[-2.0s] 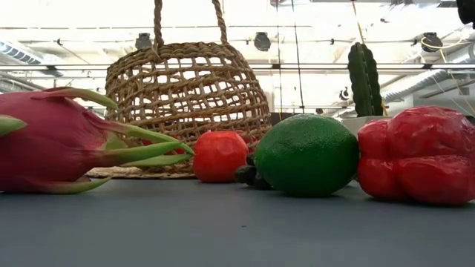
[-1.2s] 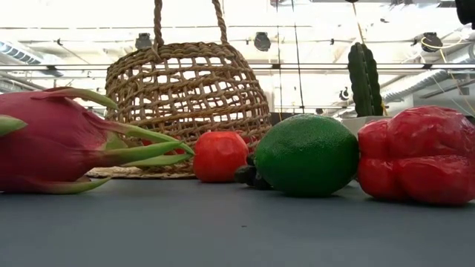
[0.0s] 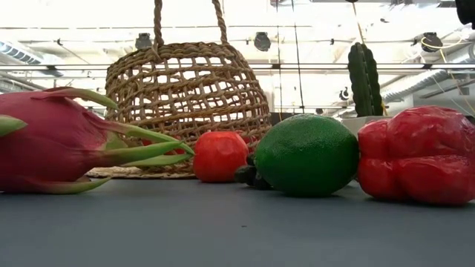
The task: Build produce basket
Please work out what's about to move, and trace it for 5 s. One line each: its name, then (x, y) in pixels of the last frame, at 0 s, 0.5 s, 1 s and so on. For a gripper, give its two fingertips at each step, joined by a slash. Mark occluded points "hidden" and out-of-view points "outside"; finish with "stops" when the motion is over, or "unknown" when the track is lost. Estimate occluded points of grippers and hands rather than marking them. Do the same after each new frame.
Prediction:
dark red apple: hidden hidden hidden hidden hidden hidden hidden hidden (191, 17) (194, 43) (196, 76)
robot's left gripper: outside outside outside outside outside outside outside outside outside (179, 37)/(179, 36) (184, 66)/(184, 66)

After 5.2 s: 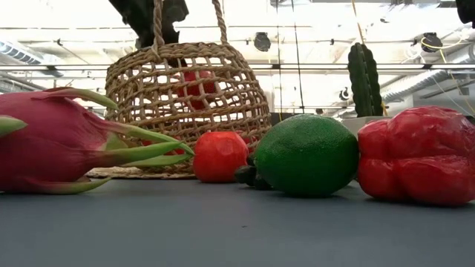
dark red apple: (197, 89) (199, 109) (200, 132) (198, 136) (192, 147) stops
robot's left gripper: (188, 74)/(188, 74) (192, 95)/(193, 95) (195, 112)/(195, 112) (193, 113)/(195, 112) (191, 104)/(199, 101) (187, 49)/(193, 40) outside outside outside outside outside
robot's right gripper: outside outside outside outside outside outside outside/(301, 4) outside/(279, 43) (205, 62)/(240, 75) (210, 110)/(242, 115) (220, 127)/(251, 130)

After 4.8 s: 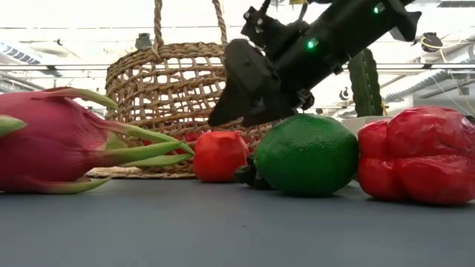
orange-red tomato: (220, 156) (220, 156) (218, 156) (218, 156) (214, 142) (217, 101) (223, 54) (230, 8) (262, 1) (297, 1) (316, 1)
robot's right gripper: (214, 119)/(247, 123) (215, 129)/(246, 136) (202, 152)/(235, 157) (205, 155)/(234, 158) (199, 143)/(228, 151) (195, 82)/(222, 104) (203, 24)/(224, 53) outside/(234, 19) outside outside outside

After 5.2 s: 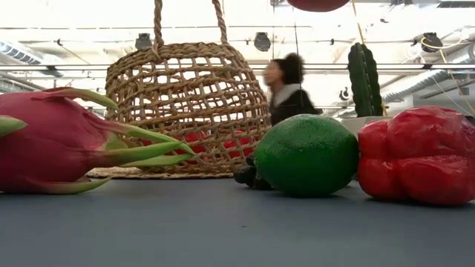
robot's right gripper: outside outside (325, 1)/outside outside outside outside outside outside outside outside outside

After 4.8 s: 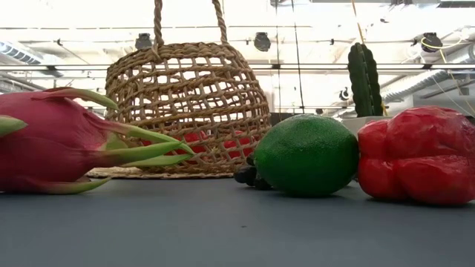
orange-red tomato: hidden hidden hidden (214, 0) (196, 17) (198, 45) (200, 73) (213, 133) (214, 147) stops
robot's right gripper: outside outside outside outside (189, 22)/(203, 40) (196, 53)/(210, 65) (197, 55)/(211, 69) (199, 37)/(213, 53) outside/(243, 7) outside outside/(342, 0)

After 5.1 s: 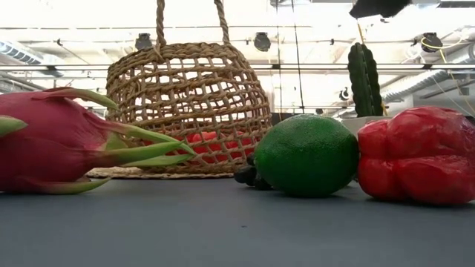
red bell pepper: (420, 155) (420, 155) (420, 155) (420, 155) (422, 155) (422, 155) (419, 149) (417, 105) (416, 19) hidden hidden
robot's right gripper: outside/(348, 12) outside/(354, 54) (463, 9)/(365, 77) (466, 57)/(360, 112) (472, 91)/(365, 129) (474, 120)/(366, 145) (448, 126)/(366, 142) (446, 64)/(369, 104) outside/(363, 17) outside outside

